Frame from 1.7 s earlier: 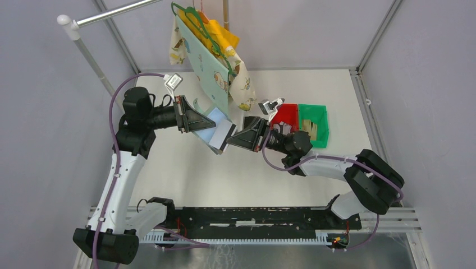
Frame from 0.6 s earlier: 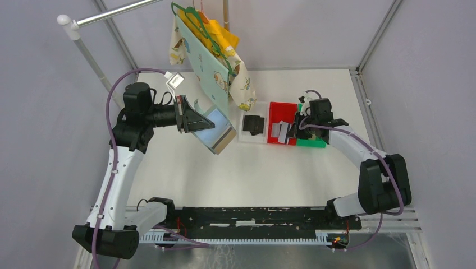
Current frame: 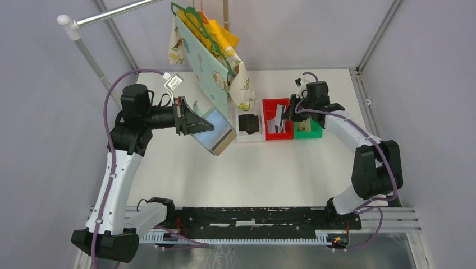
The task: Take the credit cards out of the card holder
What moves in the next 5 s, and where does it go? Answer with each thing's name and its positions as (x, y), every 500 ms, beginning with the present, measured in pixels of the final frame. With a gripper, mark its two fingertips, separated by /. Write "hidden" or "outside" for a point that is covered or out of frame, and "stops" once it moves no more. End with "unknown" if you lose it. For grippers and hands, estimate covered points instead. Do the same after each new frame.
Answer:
green and blue card holder: (215, 131) (215, 132) (215, 132) (213, 139) (211, 147) (211, 149) (212, 151) (213, 146) (216, 134) (218, 129) (218, 128)
silver credit card: (280, 114) (280, 120) (279, 126) hidden hidden hidden hidden hidden hidden hidden hidden
gold credit card: (223, 140) (223, 141) (223, 142) (220, 150) (217, 158) (218, 160) (218, 162) (218, 158) (217, 150) (216, 145) (215, 143)
robot's left gripper: (214, 126)/(214, 126) (214, 126)/(214, 126) (214, 128)/(214, 128) (214, 136)/(214, 136) (213, 144)/(213, 144) (212, 147)/(212, 147) (212, 149)/(212, 149) (211, 141)/(212, 151) (210, 133)/(213, 147) (213, 136)/(213, 146) (213, 144)/(213, 146)
robot's right gripper: (283, 117)/(283, 117) (280, 124)/(280, 124) (273, 116)/(289, 115) (240, 135)/(250, 121) (220, 170)/(219, 148) (223, 146)/(228, 124) (220, 153)/(219, 137) (217, 142)/(217, 142) (225, 128)/(224, 128) (227, 124)/(227, 124) (228, 124)/(226, 122)

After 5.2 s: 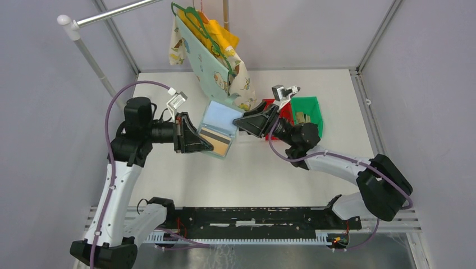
green and blue card holder: (219, 128) (218, 126) (218, 124) (224, 125) (225, 127) (225, 132) (224, 139) (223, 140) stops
robot's left gripper: (213, 145)/(213, 146) (213, 147)/(213, 148) (212, 137)/(212, 146) (212, 131)/(211, 138) (213, 135)/(213, 136) (213, 140)/(214, 141) (212, 146)/(213, 147) stops
robot's right gripper: (233, 121)/(230, 117) (224, 126)/(224, 124) (226, 121)/(226, 121) (234, 120)/(234, 120) (233, 125)/(232, 124) (269, 118)/(271, 115) (238, 131)/(241, 122) (235, 131)/(240, 120) (228, 138)/(230, 127) (224, 150)/(225, 143) (223, 150)/(223, 147)

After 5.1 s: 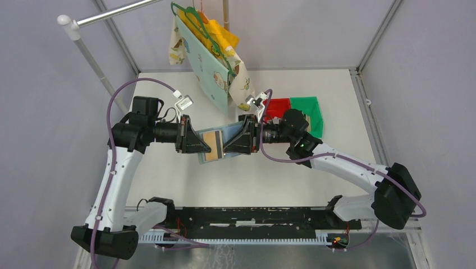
green and blue card holder: (220, 143) (219, 142) (219, 142) (221, 144) (225, 148) (222, 151) (220, 154) (222, 155) (222, 154) (220, 149) (217, 143)
gold credit card: (213, 145) (211, 144) (211, 144) (213, 145) (214, 150) (213, 152) (211, 154) (212, 154) (213, 153) (211, 149) (208, 142)
robot's left gripper: (211, 148)/(211, 149) (209, 147)/(210, 147) (210, 146)/(210, 147) (210, 146)/(211, 147) (212, 152)/(212, 153) (210, 154)/(210, 156) (209, 156)/(209, 158) (212, 157)/(209, 166) (212, 159)/(210, 163) (212, 157)/(211, 159) (208, 150)/(208, 151)
robot's right gripper: (223, 150)/(223, 147) (219, 145)/(219, 145) (218, 147)/(219, 145) (220, 135)/(224, 126) (221, 135)/(224, 117) (219, 142)/(216, 127) (210, 144)/(210, 142) (212, 143)/(212, 142) (213, 143)/(213, 141) (217, 146)/(213, 133) (246, 125)/(246, 112)

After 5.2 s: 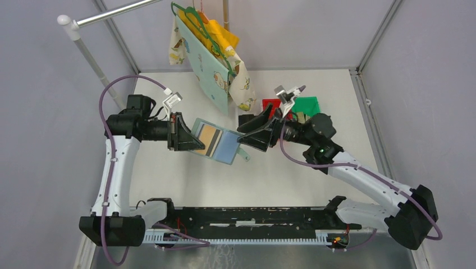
robot's right gripper: (237, 138)/(237, 128) (219, 150)/(218, 144) (214, 148)/(213, 143) (211, 143)/(211, 142) (211, 142)/(211, 142) (217, 145)/(217, 145) (216, 144)/(215, 142) (212, 143)/(212, 142) (212, 143)/(212, 143) (214, 145)/(214, 145) (218, 150)/(218, 150)

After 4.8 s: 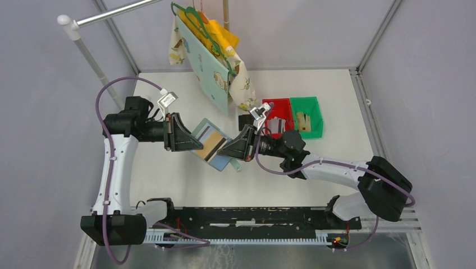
gold credit card: (212, 146) (212, 146) (239, 135) (266, 124) (291, 116) (303, 121) (303, 121) stops
robot's right gripper: (218, 150)/(218, 150) (218, 150)/(217, 147) (221, 150)/(221, 150) (256, 136)/(256, 136) (297, 114)/(297, 114) (311, 109)/(311, 109) (307, 111)/(307, 111) (303, 118)/(303, 118) (294, 120)/(312, 116) (287, 94)/(308, 89) (240, 136)/(249, 123)

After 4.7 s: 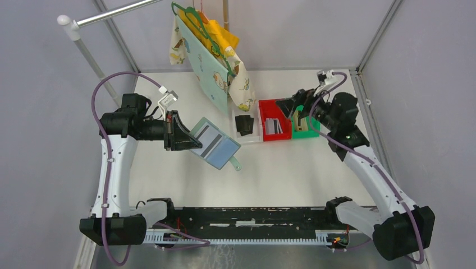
green and blue card holder: (215, 143) (215, 142) (215, 142) (213, 141) (212, 141) (212, 143) (213, 148) (214, 151) (215, 152) (217, 153) (218, 155)
robot's right gripper: (275, 101)/(291, 96) (233, 147)/(238, 130) (222, 154)/(223, 142) (218, 148)/(218, 147) (214, 148)/(216, 142) (211, 145)/(213, 142) (216, 144)/(216, 138) (211, 150)/(211, 145) (214, 151)/(213, 150) (215, 153)/(215, 152) (217, 154)/(216, 153)

